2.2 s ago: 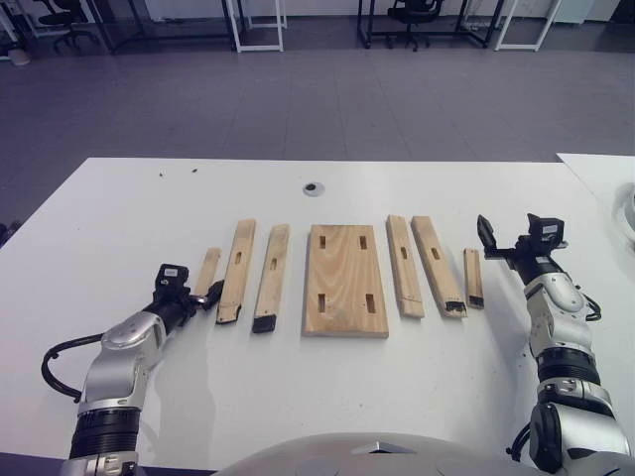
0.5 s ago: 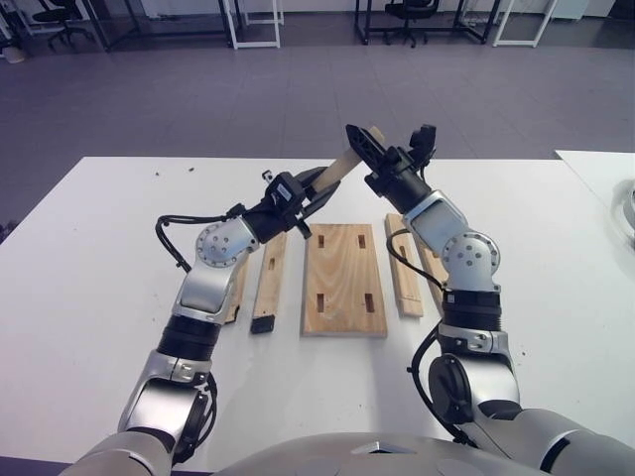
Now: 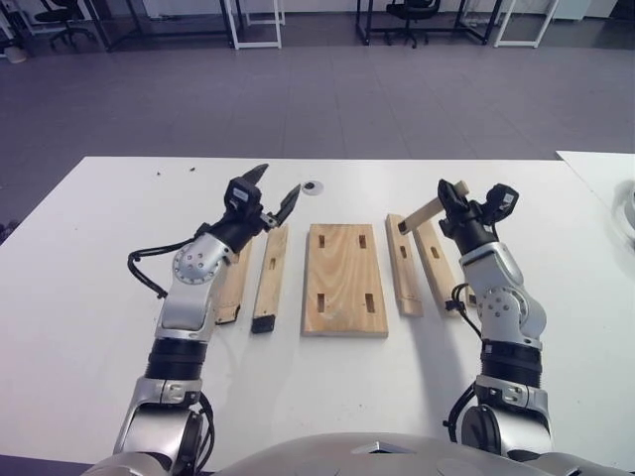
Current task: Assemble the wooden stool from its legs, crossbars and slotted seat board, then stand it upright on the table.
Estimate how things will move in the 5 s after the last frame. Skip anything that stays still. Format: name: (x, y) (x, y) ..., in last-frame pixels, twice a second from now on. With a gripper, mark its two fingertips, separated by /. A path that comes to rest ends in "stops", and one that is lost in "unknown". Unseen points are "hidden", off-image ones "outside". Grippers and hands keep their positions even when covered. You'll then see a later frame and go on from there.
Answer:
short wooden crossbar: (433, 208) (432, 233) (433, 231) (425, 233) (418, 237) (410, 233) (385, 192) (362, 202) (334, 216) (295, 239) (300, 250)
plain wooden leg: (404, 266) (401, 265) (411, 264) (410, 266) (409, 269) (402, 261) (357, 217) (332, 219) (300, 231) (258, 257) (252, 254)
left gripper: (268, 164)/(301, 183) (235, 171)/(270, 180) (238, 173)/(272, 182) (238, 174)/(271, 184) (237, 176)/(271, 186) (251, 179)/(283, 186) (307, 182)/(324, 173) (302, 181)/(315, 175) (280, 194)/(291, 189) (234, 227)/(246, 221) (239, 226)/(251, 219)
right gripper: (440, 179)/(453, 184) (440, 205)/(452, 209) (436, 203)/(449, 206) (410, 234)/(433, 230) (392, 261)/(420, 252) (390, 262)/(411, 254) (348, 225)/(374, 211) (328, 232)/(357, 216) (332, 254)/(359, 233) (371, 295)/(392, 269) (369, 312)/(388, 283)

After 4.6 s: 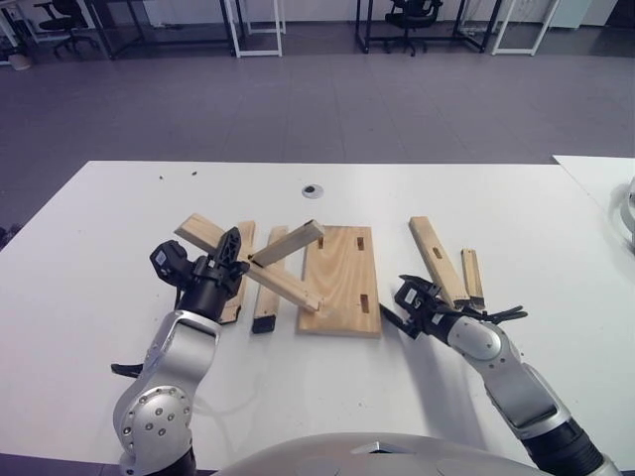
short wooden crossbar: (288, 244) (304, 251) (334, 265) (348, 270) (361, 276) (372, 281) stops
plain wooden leg: (249, 263) (253, 252) (283, 249) (294, 257) (305, 265) (315, 272) (315, 272) (316, 272) stops
wooden leg with black tip: (272, 278) (272, 280) (274, 279) (272, 278) (270, 278) (268, 278) (290, 217) (326, 145) (368, 150) (409, 186) (469, 281)
slotted wooden seat board: (339, 281) (332, 281) (336, 280) (344, 282) (351, 285) (357, 288) stops
left gripper: (225, 234)/(237, 227) (242, 224)/(254, 217) (279, 224)/(296, 218) (266, 238)/(293, 238) (254, 251)/(290, 257) (246, 265)/(288, 275) (270, 220)/(303, 231) (303, 160)/(325, 175) (328, 152)/(350, 179) (305, 154)/(338, 190) (248, 215)/(300, 233)
right gripper: (379, 303)/(399, 276) (367, 314)/(385, 285) (368, 303)/(386, 274) (389, 268)/(412, 244) (409, 233)/(438, 213) (424, 208)/(458, 192) (401, 165)/(427, 157) (377, 98)/(394, 102) (387, 73)/(405, 78) (441, 123)/(458, 129) (496, 231)/(511, 236)

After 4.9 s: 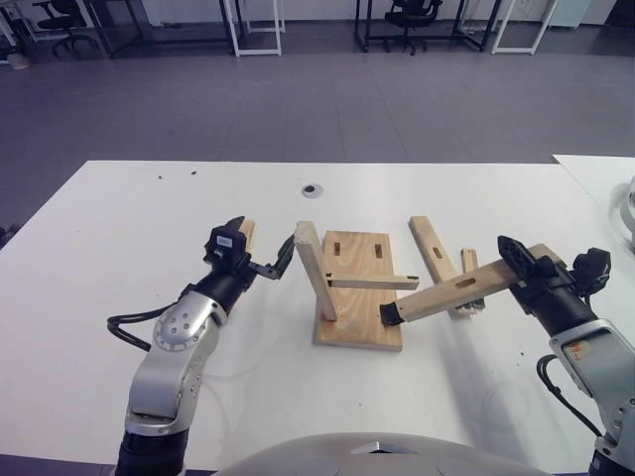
short wooden crossbar: (372, 282) (393, 273) (401, 268) (398, 267) (392, 267) (387, 268) (376, 263) (374, 263) (363, 267) (329, 302) (329, 244)
plain wooden leg: (316, 272) (340, 268) (350, 268) (349, 269) (343, 270) (336, 271) (325, 263) (324, 263) (312, 263) (273, 276) (296, 214)
wooden leg with black tip: (468, 286) (470, 265) (462, 254) (449, 251) (443, 251) (438, 251) (428, 247) (427, 249) (417, 255) (390, 313) (365, 262)
slotted wooden seat board: (358, 290) (370, 284) (372, 281) (368, 281) (364, 281) (359, 282) (354, 276) (353, 275) (347, 274) (342, 301) (357, 264)
left gripper: (244, 216)/(296, 234) (264, 211)/(316, 228) (277, 214)/(329, 229) (281, 222)/(336, 235) (269, 223)/(328, 233) (258, 225)/(319, 231) (241, 200)/(304, 204) (198, 88)/(270, 99) (218, 47)/(286, 46) (232, 257)/(260, 300) (238, 229)/(265, 266)
right gripper: (499, 236)/(515, 241) (481, 213)/(497, 215) (451, 216)/(471, 214) (420, 230)/(445, 222) (420, 216)/(447, 209) (421, 201)/(449, 195) (403, 195)/(433, 186) (498, 92)/(528, 101) (440, 138)/(459, 142) (372, 246)/(387, 230) (387, 271)/(393, 250)

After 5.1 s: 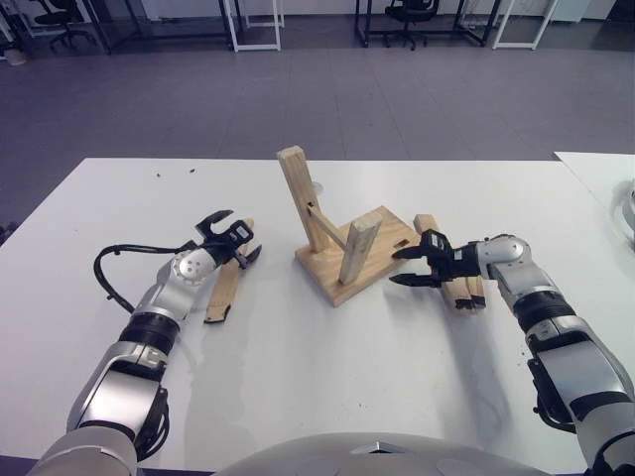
short wooden crossbar: (329, 228) (321, 224) (307, 226) (298, 226) (297, 224) (312, 217) (327, 211) (342, 204) stops
short wooden crossbar: (474, 278) (472, 275) (474, 277) (475, 278) (476, 279) (475, 278) (473, 278) (471, 278) (472, 278) (471, 279) (463, 205)
plain wooden leg: (303, 198) (295, 194) (290, 199) (288, 201) (293, 200) (322, 200) (352, 200) (382, 199) (380, 195) stops
wooden leg with black tip: (359, 248) (352, 245) (327, 258) (307, 265) (292, 262) (295, 239) (299, 217) (303, 194) stops
slotted wooden seat board: (360, 254) (354, 249) (350, 263) (347, 272) (346, 275) (342, 279) (338, 283) (333, 288) (339, 286) stops
left gripper: (233, 211)/(262, 245) (222, 233)/(260, 264) (255, 267)/(286, 304) (268, 273)/(297, 312) (252, 240)/(284, 272) (258, 237)/(290, 267) (263, 233)/(296, 262) (269, 230)/(303, 257) (258, 232)/(297, 257) (257, 232)/(300, 254) (325, 176)/(364, 173)
right gripper: (389, 279)/(392, 256) (336, 279)/(356, 258) (380, 259)/(399, 243) (406, 252)/(422, 235) (405, 261)/(414, 239) (394, 264)/(404, 242) (383, 268)/(395, 246) (372, 272)/(385, 249) (417, 265)/(438, 254) (454, 261)/(479, 260) (449, 196)/(468, 191)

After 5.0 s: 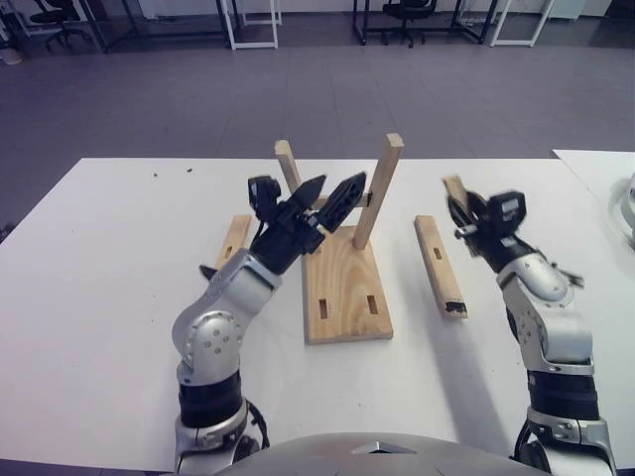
short wooden crossbar: (463, 205) (382, 185) (375, 182) (358, 180) (342, 178) (246, 213) (195, 234) (187, 238) (179, 242) (177, 241) (143, 160)
wooden leg with thin black trim: (227, 267) (227, 267) (227, 267) hidden hidden (227, 265) (218, 268) (202, 272) (190, 276) (190, 276) (184, 192)
left gripper: (325, 176)/(364, 173) (355, 141)/(368, 137) (340, 140)/(351, 135) (326, 140)/(338, 135) (311, 141)/(324, 135) (222, 187)/(234, 182) (177, 213)/(189, 209) (174, 218)/(185, 214) (170, 232)/(188, 229) (173, 275)/(198, 281) (161, 215)/(190, 222)
right gripper: (449, 196)/(468, 191) (353, 178)/(369, 155) (346, 178)/(363, 157) (341, 187)/(360, 162) (335, 196)/(356, 168) (357, 235)/(379, 211) (367, 254)/(390, 232) (366, 254)/(389, 231) (364, 250)/(386, 225) (359, 249)/(382, 225) (373, 173)/(397, 160)

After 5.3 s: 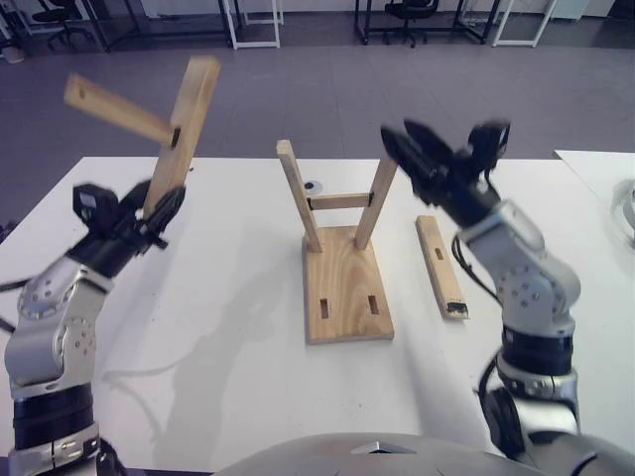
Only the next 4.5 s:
short wooden crossbar: (340, 202) (340, 202) (340, 202) (340, 202) (342, 199) (345, 193) (348, 188) stops
short wooden crossbar: (122, 111) (295, 43) (358, 157) (411, 260) (393, 253) (372, 258) (374, 253) stops
plain wooden leg: (379, 192) (379, 192) (381, 192) (379, 193) (379, 189) (380, 181) (384, 177) stops
wooden leg with black tip: (300, 197) (300, 197) (301, 197) (300, 197) (303, 197) (308, 194) (311, 187) stops
wooden leg with thin black trim: (181, 142) (347, 91) (387, 190) (448, 276) (441, 255) (422, 243) (429, 238) stops
wooden leg with black patch: (440, 268) (440, 268) (443, 268) (440, 269) (440, 269) (439, 269) (441, 267) (454, 240) (506, 111) (365, 22)
slotted wooden seat board: (344, 285) (344, 285) (346, 285) (345, 284) (351, 280) (357, 272) (359, 267) stops
left gripper: (155, 179)/(185, 186) (283, 132)/(316, 157) (332, 201)/(351, 235) (289, 219)/(325, 246) (288, 223)/(325, 248) (286, 224)/(323, 247) (278, 223)/(313, 246) (280, 207)/(316, 228) (278, 112)/(319, 123) (273, 0)/(298, 0)
right gripper: (382, 127)/(406, 121) (375, 0)/(397, 0) (412, 114)/(433, 119) (466, 220)/(481, 225) (447, 202)/(462, 205) (429, 173)/(449, 170) (492, 112)/(530, 111) (440, 255)/(471, 251) (495, 145)/(529, 140) (366, 69)/(408, 27)

